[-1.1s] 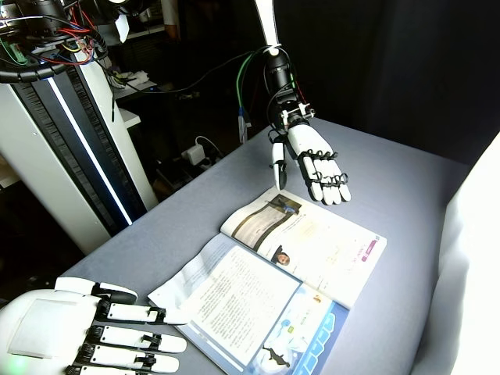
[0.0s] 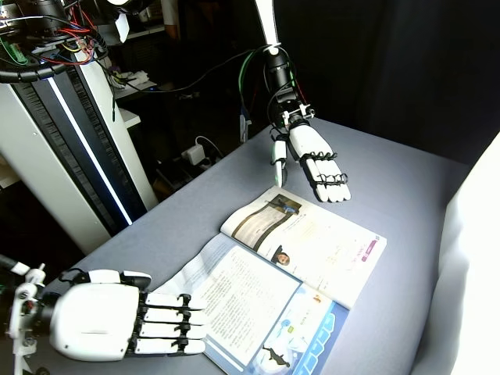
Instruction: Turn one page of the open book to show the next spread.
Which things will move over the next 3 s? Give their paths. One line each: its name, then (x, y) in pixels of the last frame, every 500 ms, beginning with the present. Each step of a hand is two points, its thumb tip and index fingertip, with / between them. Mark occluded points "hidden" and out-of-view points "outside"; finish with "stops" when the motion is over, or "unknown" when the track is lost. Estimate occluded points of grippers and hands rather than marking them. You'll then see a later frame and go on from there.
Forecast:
book page with blue illustration: (252, 311) (262, 308) (284, 282) (306, 253) (312, 245) (308, 245) (305, 245)
left white robot hand: (150, 279)/(206, 303) (165, 278)/(219, 300) (193, 255)/(247, 271) (223, 210)/(277, 214) (216, 187)/(274, 182) (189, 187)/(254, 179) (173, 187)/(241, 177)
right white robot hand: (280, 186)/(323, 200) (279, 182)/(324, 198) (280, 183)/(322, 200) (280, 184)/(320, 202) (282, 180)/(325, 194) (286, 174)/(334, 182) (289, 170)/(340, 175)

